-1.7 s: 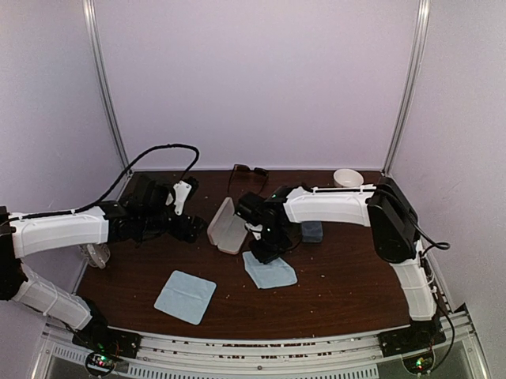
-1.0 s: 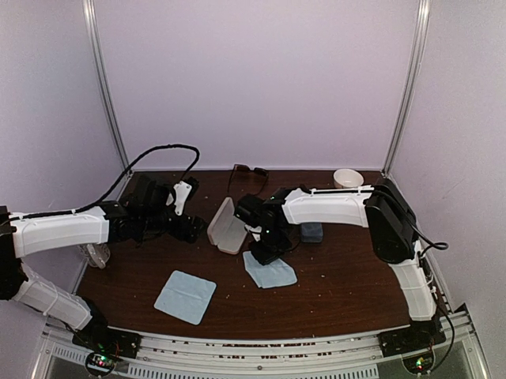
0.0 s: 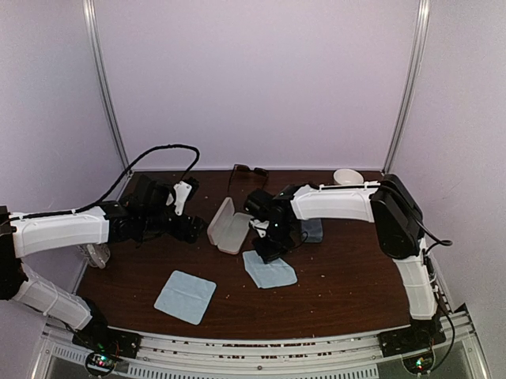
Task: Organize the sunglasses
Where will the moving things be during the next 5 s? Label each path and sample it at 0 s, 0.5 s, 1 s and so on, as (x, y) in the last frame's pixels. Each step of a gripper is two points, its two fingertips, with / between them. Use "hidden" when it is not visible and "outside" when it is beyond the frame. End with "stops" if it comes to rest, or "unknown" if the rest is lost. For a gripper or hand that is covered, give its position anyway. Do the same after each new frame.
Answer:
light blue cleaning cloth: (270, 269) (270, 268) (270, 268) (270, 268) (270, 268) (273, 263) (279, 254) (283, 249) stops
robot's left gripper: (184, 213)/(206, 225) (184, 213)/(206, 225) (184, 214)/(207, 226) (184, 215)/(207, 227) (186, 215)/(208, 227) (188, 215)/(210, 228) (193, 215)/(214, 228) (208, 224)/(225, 240) (247, 244)/(255, 263) (267, 256)/(270, 271) (271, 264)/(273, 274)
robot's right gripper: (266, 261)/(270, 260) (268, 260)/(270, 260) (267, 260)/(271, 260) (269, 258)/(271, 258) (271, 257)/(271, 257) (291, 244)/(291, 244) (293, 224)/(293, 223) (294, 221)/(300, 219) (312, 200)/(327, 197) (328, 215)/(346, 213) (333, 215)/(351, 213)

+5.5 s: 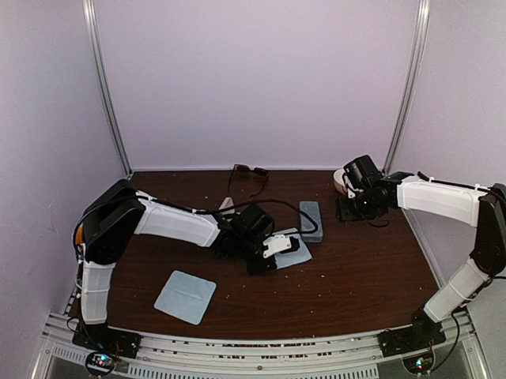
light blue cleaning cloth: (283, 249) (283, 250) (283, 251) (283, 252) (283, 252) (282, 253) (283, 255) (285, 258) (286, 260) (284, 260) (281, 259)
robot's left gripper: (273, 262)/(274, 268) (275, 264)/(275, 264) (272, 269)/(272, 269) (271, 271)/(271, 271) (271, 271)/(271, 271) (271, 271)/(271, 271) (270, 274)/(270, 274) (272, 274)/(272, 274) (275, 274)/(275, 274) (275, 270)/(275, 270) (271, 267)/(271, 267)
robot's right gripper: (337, 214)/(355, 213) (328, 234)/(345, 238) (304, 253)/(319, 260) (297, 260)/(309, 266) (299, 261)/(305, 265) (301, 264)/(303, 264) (302, 265)/(303, 265) (308, 267)/(308, 267) (308, 263)/(309, 263) (308, 262)/(308, 263) (304, 259)/(305, 259)

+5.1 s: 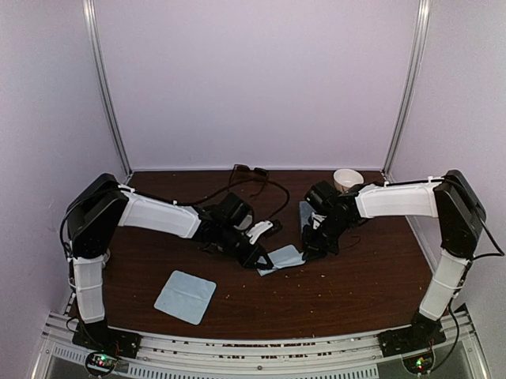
robot's left gripper: (271, 267)/(271, 267) (268, 265)/(268, 265) (267, 266)/(267, 266) (265, 262)/(265, 262) (261, 261)/(261, 261) (257, 256)/(261, 257) (254, 241)/(263, 244) (260, 253)/(264, 256) (263, 262)/(266, 264) stops
robot's right gripper: (304, 259)/(304, 259) (302, 258)/(303, 258) (299, 255)/(306, 257) (298, 248)/(307, 251) (298, 241)/(308, 244) (299, 238)/(309, 240) (291, 239)/(301, 241) (279, 248)/(286, 249) (274, 253)/(275, 253) (276, 253)/(277, 253) (283, 249)/(284, 249)

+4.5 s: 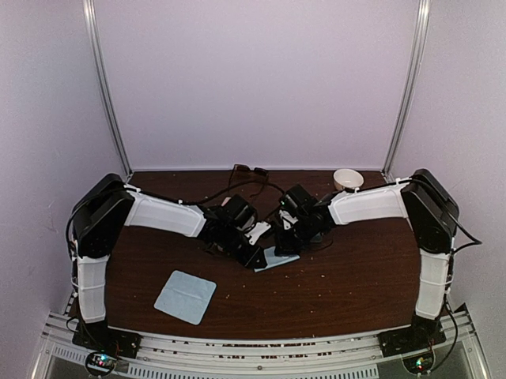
robot's left gripper: (263, 265)/(265, 266) (263, 266)/(265, 267) (263, 266)/(265, 267) (261, 259)/(265, 263) (257, 251)/(262, 262) (255, 262)/(258, 274) (256, 263)/(259, 274) (258, 266)/(259, 271) (259, 267)/(259, 267) stops
robot's right gripper: (276, 253)/(277, 253) (283, 249)/(284, 249) (291, 234)/(291, 233) (298, 214)/(301, 214) (309, 216)/(316, 216) (324, 226)/(335, 228) (322, 226)/(333, 227) (320, 231)/(331, 233) (308, 253)/(317, 258) (295, 253)/(304, 261) (292, 255)/(300, 262)

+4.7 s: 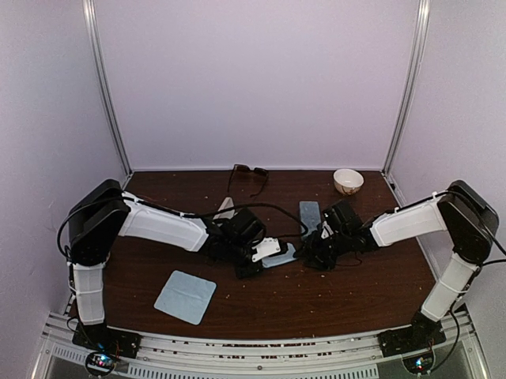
light blue cleaning cloth: (274, 257) (274, 257) (274, 257) (275, 256) (277, 254) (275, 249) (274, 243) (270, 239) (260, 238) (250, 236) (246, 233)
robot's left gripper: (260, 266)/(260, 266) (260, 267)/(260, 267) (260, 267)/(260, 267) (260, 267)/(260, 267) (262, 263)/(262, 263) (265, 251)/(265, 251) (264, 250)/(264, 250) (260, 249)/(260, 249) (244, 251)/(244, 251) (238, 248)/(238, 248) (234, 244)/(234, 244)
robot's right gripper: (294, 256)/(303, 264) (291, 253)/(298, 260) (294, 255)/(298, 258) (297, 257)/(297, 257) (297, 255)/(298, 255) (297, 237)/(298, 237) (295, 221)/(296, 221) (283, 223)/(284, 223) (268, 220)/(268, 220) (261, 217)/(261, 217) (253, 212)/(254, 212)

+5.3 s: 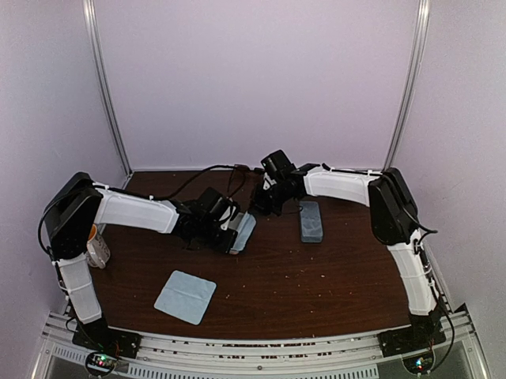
robot's left gripper: (231, 244)/(231, 244) (230, 244)/(230, 244) (228, 245)/(228, 245) (227, 245)/(228, 246) (220, 243)/(229, 246) (215, 231)/(227, 234) (207, 206)/(220, 211) (186, 189)/(201, 196) (191, 188)/(202, 191) (199, 199)/(209, 201) (198, 195)/(208, 196)
robot's right gripper: (250, 211)/(251, 211) (249, 213)/(249, 213) (249, 217)/(249, 218) (245, 215)/(247, 217) (241, 211)/(244, 213) (242, 210)/(248, 213) (255, 193)/(264, 197) (265, 212)/(278, 218) (255, 220)/(265, 226) (249, 222)/(259, 228) (256, 185)/(269, 190)

